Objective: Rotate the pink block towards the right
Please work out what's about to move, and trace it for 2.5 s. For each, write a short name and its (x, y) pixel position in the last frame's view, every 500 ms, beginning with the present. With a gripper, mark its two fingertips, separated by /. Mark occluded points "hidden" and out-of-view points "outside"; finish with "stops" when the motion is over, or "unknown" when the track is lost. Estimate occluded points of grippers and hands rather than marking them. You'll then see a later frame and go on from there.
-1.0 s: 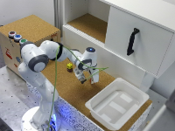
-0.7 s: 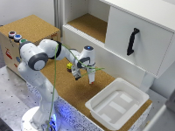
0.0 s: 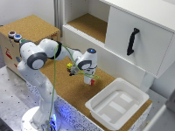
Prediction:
gripper: (91, 81)/(92, 78) (92, 80)/(94, 78) (92, 80)/(95, 77) (92, 80)/(97, 75) (90, 76)/(94, 70) (92, 74)/(91, 67)

